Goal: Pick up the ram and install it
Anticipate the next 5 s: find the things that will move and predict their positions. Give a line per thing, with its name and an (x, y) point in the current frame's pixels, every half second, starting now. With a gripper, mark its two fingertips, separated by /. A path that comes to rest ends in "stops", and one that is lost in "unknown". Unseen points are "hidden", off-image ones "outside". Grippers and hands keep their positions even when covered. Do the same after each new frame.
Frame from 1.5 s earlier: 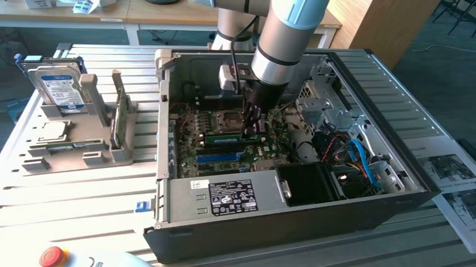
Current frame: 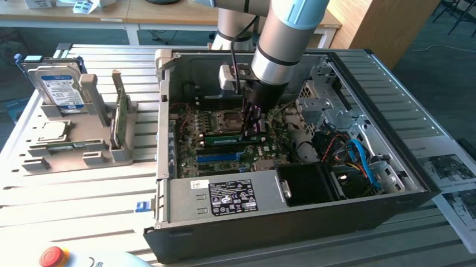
gripper: (243, 135)/(244, 140) (243, 135)/(244, 140) (243, 134)/(244, 139) (244, 132)/(245, 137) (244, 129)/(246, 134) (245, 127)/(246, 132) (245, 124)/(247, 129) (246, 121)/(247, 126) (247, 117)/(248, 122) (247, 114)/(249, 119) (248, 110)/(249, 116)

